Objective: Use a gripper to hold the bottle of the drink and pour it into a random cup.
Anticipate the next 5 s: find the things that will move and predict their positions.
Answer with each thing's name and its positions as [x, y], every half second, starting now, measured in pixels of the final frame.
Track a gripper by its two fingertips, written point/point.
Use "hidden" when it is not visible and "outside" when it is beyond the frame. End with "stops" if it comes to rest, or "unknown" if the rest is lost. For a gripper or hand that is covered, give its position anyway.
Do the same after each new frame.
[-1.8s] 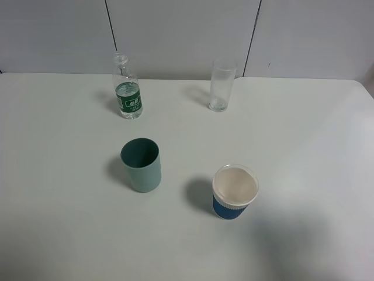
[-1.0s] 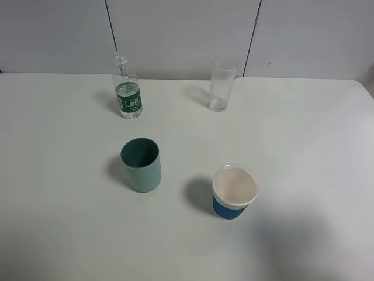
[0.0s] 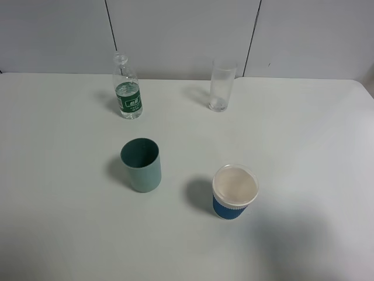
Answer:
black robot gripper: outside outside outside outside outside outside [48, 117]/[28, 102] [81, 116]/[63, 103] [104, 110]/[87, 97] [122, 107]/[104, 94] [134, 100]/[114, 89]

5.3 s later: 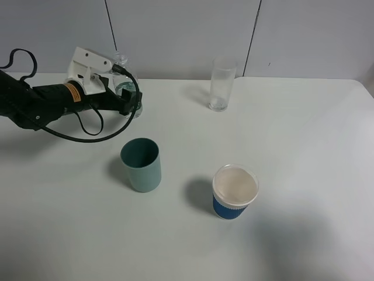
clear plastic bottle with green label: [127, 88] [127, 88] [127, 88] [131, 89] [135, 81] [133, 69] [132, 56] [137, 48] [137, 47] [144, 43] [154, 44]
black robot gripper: [142, 95]/[121, 85] [148, 94]/[124, 84] [153, 93]/[128, 84] [146, 94]/[130, 87] [151, 86]/[134, 80] [156, 80]/[137, 69] [160, 75]/[139, 58] [168, 63]/[146, 46] [167, 61]/[147, 43] [172, 60]/[156, 39] [181, 65]/[166, 43]

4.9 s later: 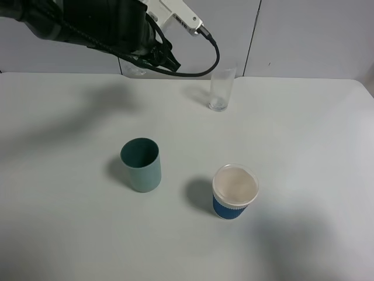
clear plastic bottle with green label: [152, 44] [160, 43] [167, 42] [174, 46] [184, 46] [185, 45] [185, 45] [184, 45] [183, 45] [186, 39] [187, 38]
black robot gripper: [179, 66]/[164, 43] [184, 64]/[170, 42] [189, 63]/[176, 40] [194, 65]/[181, 41] [202, 63]/[189, 38] [202, 62]/[190, 37] [200, 62]/[191, 36] [198, 62]/[190, 35] [196, 62]/[189, 36] [198, 56]/[193, 30] [197, 54]/[194, 28]

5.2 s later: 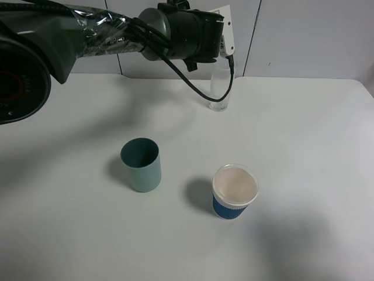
black robot gripper: [197, 54]/[195, 28] [195, 52]/[196, 26] [192, 50]/[198, 26] [191, 50]/[198, 26] [191, 49]/[199, 25] stops

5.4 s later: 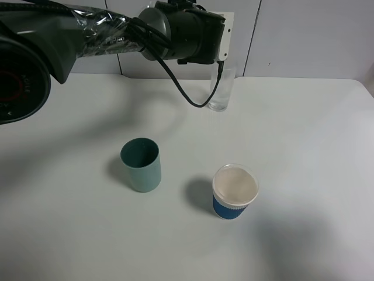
clear plastic bottle with green label: [185, 31] [184, 29] [184, 28] [184, 28] [184, 27] [185, 26] [185, 26] [185, 25] stops
black robot gripper: [189, 47]/[199, 23] [188, 45]/[199, 22] [187, 44]/[199, 22] [186, 43]/[200, 21] [186, 42]/[200, 21] [186, 41]/[201, 20] [186, 40]/[201, 20] [186, 39]/[202, 19] [186, 39]/[202, 19] [185, 37]/[203, 18] [185, 36]/[204, 18]

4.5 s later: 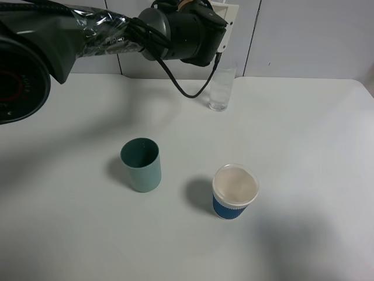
clear plastic bottle with green label: [186, 23] [186, 22] [186, 22] [187, 21] [188, 20] [188, 20] [187, 20] [187, 19] [188, 18] [189, 18] [191, 17]
black robot gripper: [185, 37]/[203, 18] [185, 36]/[204, 18] [185, 35]/[204, 18] [185, 34]/[205, 18] [186, 33]/[206, 17] [186, 33]/[206, 17] [185, 33]/[205, 16] [184, 32]/[205, 16] [184, 30]/[206, 16] [185, 28]/[207, 16] [186, 27]/[209, 16]

